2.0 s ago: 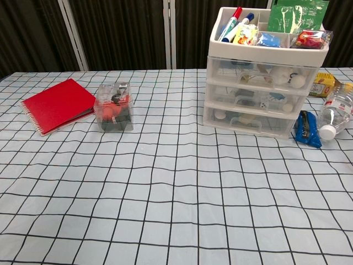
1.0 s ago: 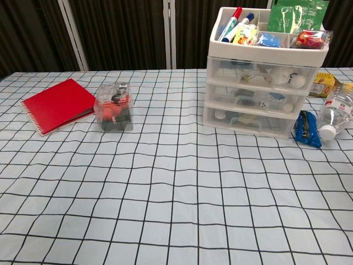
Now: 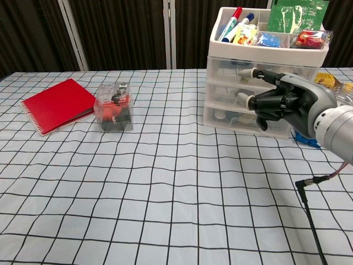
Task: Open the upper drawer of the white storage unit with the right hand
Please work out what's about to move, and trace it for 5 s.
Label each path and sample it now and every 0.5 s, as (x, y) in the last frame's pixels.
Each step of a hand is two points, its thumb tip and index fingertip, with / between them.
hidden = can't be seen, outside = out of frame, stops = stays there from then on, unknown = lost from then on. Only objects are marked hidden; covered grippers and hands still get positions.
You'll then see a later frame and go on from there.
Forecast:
white storage unit: (261, 74) (261, 74) (261, 74) (261, 74) (261, 74) (261, 74) (258, 73) (254, 73) (251, 73) (250, 75) (249, 76)
clear plastic drawer: (263, 65) (263, 65) (263, 65) (263, 65) (263, 65) (263, 65) (259, 64) (254, 65) (250, 67) (247, 74) (246, 78)
crumpled white paper: (280, 75) (280, 75) (280, 75) (280, 75) (280, 75) (280, 75) (276, 73) (270, 75) (267, 79) (264, 85) (264, 89)
black hair tie: (293, 78) (293, 78) (293, 78) (293, 78) (293, 77) (293, 77) (289, 76) (285, 78) (282, 83) (280, 90) (280, 94)
right robot hand: (238, 94)/(239, 73) (239, 98)/(244, 77) (238, 103)/(247, 81) (238, 103)/(247, 81) (238, 102)/(247, 81) (239, 101)/(248, 81) (228, 97)/(238, 77) (220, 98)/(230, 78) (216, 103)/(224, 81) (215, 114)/(218, 90) (221, 118)/(221, 91)

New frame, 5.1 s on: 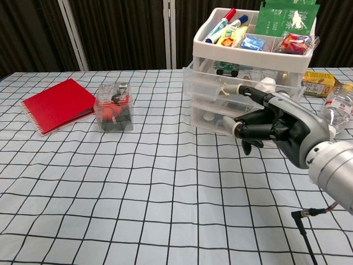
clear plastic drawer: (247, 78) (247, 78) (247, 78) (247, 78) (247, 78) (244, 86) (243, 92) (243, 97) stops
crumpled white paper: (265, 89) (265, 90) (265, 90) (265, 90) (264, 90) (265, 96) (265, 102) (264, 108) (261, 109) stops
black hair tie: (281, 95) hidden (281, 95) (281, 95) (281, 95) hidden hidden hidden (280, 113) stops
right robot hand: (224, 117)/(223, 89) (240, 112)/(238, 71) (273, 116)/(258, 70) (292, 107)/(273, 77) (290, 104)/(273, 87) (282, 100)/(271, 102) (283, 108)/(274, 109) (287, 115)/(273, 110) (287, 110)/(268, 85) (283, 100)/(266, 62) (287, 93)/(274, 66)

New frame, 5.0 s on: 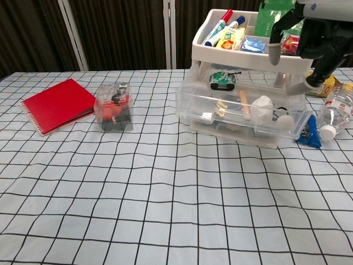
crumpled white paper: (261, 109) (261, 109) (261, 109) (261, 111) (257, 110) (251, 105) (251, 94) (279, 56) (342, 8) hidden hidden
black hair tie: (280, 113) (280, 113) (280, 114) (279, 115) (275, 116) (269, 113) (265, 105) (269, 82) hidden hidden hidden
right robot hand: (287, 92)/(274, 65) (277, 104)/(265, 80) (281, 107)/(259, 83) (277, 113)/(254, 91) (265, 112)/(252, 96) (258, 107)/(256, 98) (257, 97)/(257, 90) (270, 71)/(270, 63) outside outside outside

